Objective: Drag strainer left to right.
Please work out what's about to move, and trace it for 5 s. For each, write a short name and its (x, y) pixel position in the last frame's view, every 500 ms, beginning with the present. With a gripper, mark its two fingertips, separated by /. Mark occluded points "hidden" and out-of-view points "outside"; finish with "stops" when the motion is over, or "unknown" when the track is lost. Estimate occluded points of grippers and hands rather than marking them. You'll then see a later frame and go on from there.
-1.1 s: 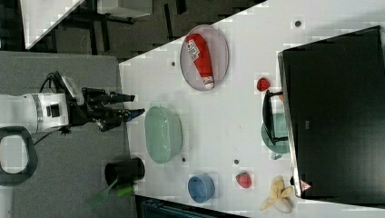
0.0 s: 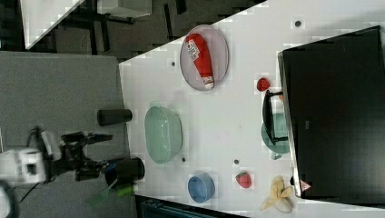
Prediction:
green oval strainer: (163, 134) (163, 134) (165, 134) (167, 133) (170, 132) (171, 132) (178, 130) (190, 128) (202, 127) (215, 126) (221, 126)
robot gripper: (112, 137)/(115, 165) (126, 139)/(127, 162) (141, 134)/(144, 156) (158, 126)/(162, 148) (172, 119)/(177, 143) (175, 123)/(178, 147) (183, 121)/(186, 146) (196, 114)/(199, 141) (212, 112)/(215, 140) (228, 110)/(231, 140) (223, 110)/(229, 139)

